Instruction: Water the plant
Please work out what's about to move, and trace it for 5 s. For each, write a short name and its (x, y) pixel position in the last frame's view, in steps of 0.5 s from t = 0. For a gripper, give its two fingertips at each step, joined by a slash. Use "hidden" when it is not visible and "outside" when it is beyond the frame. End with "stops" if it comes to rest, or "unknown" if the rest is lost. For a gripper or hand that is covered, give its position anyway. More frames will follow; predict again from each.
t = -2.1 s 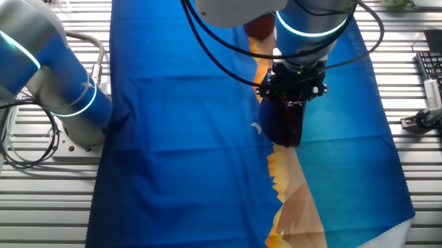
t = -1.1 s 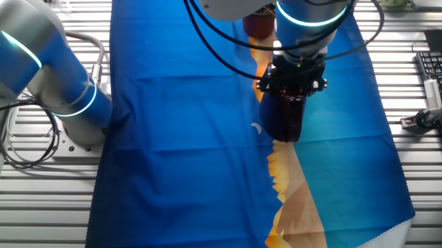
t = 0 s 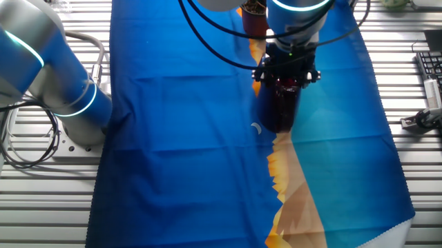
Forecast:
dark red translucent bottle: (280, 99) (278, 96) (276, 93) (275, 91) stops
gripper: (267, 83)/(303, 84) (265, 79)/(300, 80) (263, 77)/(299, 78) (262, 75)/(298, 76) (260, 72)/(296, 73) stops

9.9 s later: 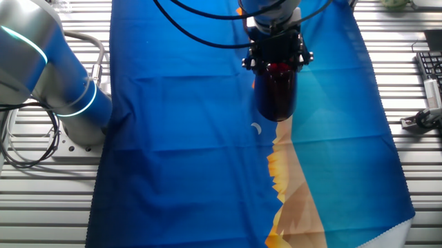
dark red translucent bottle: (276, 87) (276, 86) (274, 83) (272, 80) (271, 77) (270, 73) stops
gripper: (260, 72)/(297, 68) (259, 70)/(297, 66) (257, 68)/(295, 64) (255, 64)/(293, 60) (254, 60)/(292, 57) (254, 55)/(291, 53) stops

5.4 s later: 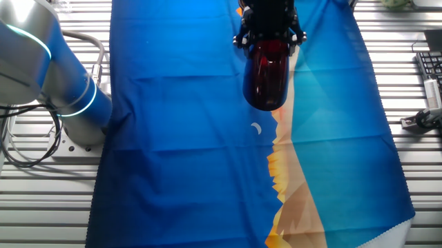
dark red translucent bottle: (267, 72) (267, 72) (267, 72) (267, 72) (267, 71) (266, 69) (266, 67) (266, 66) (266, 64) stops
gripper: (251, 55)/(289, 53) (251, 55)/(289, 53) (251, 55)/(289, 53) (251, 55)/(289, 53) (251, 54)/(289, 52) (251, 51)/(289, 50) (251, 50)/(289, 48) (251, 49)/(289, 47) (251, 48)/(289, 46) stops

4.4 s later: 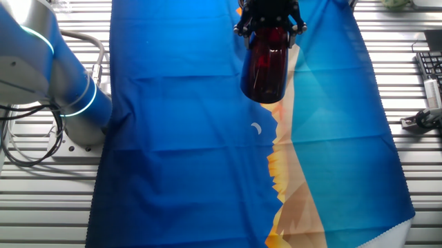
dark red translucent bottle: (265, 63) (265, 62) (265, 61) (265, 59) (264, 59) (264, 59) (264, 58) (264, 57) stops
gripper: (251, 47)/(289, 45) (250, 45)/(289, 44) (250, 44)/(289, 43) (250, 43)/(288, 42) (250, 42)/(288, 41) (249, 42)/(288, 41) (249, 42)/(288, 41) (250, 41)/(288, 41) (250, 40)/(288, 40) stops

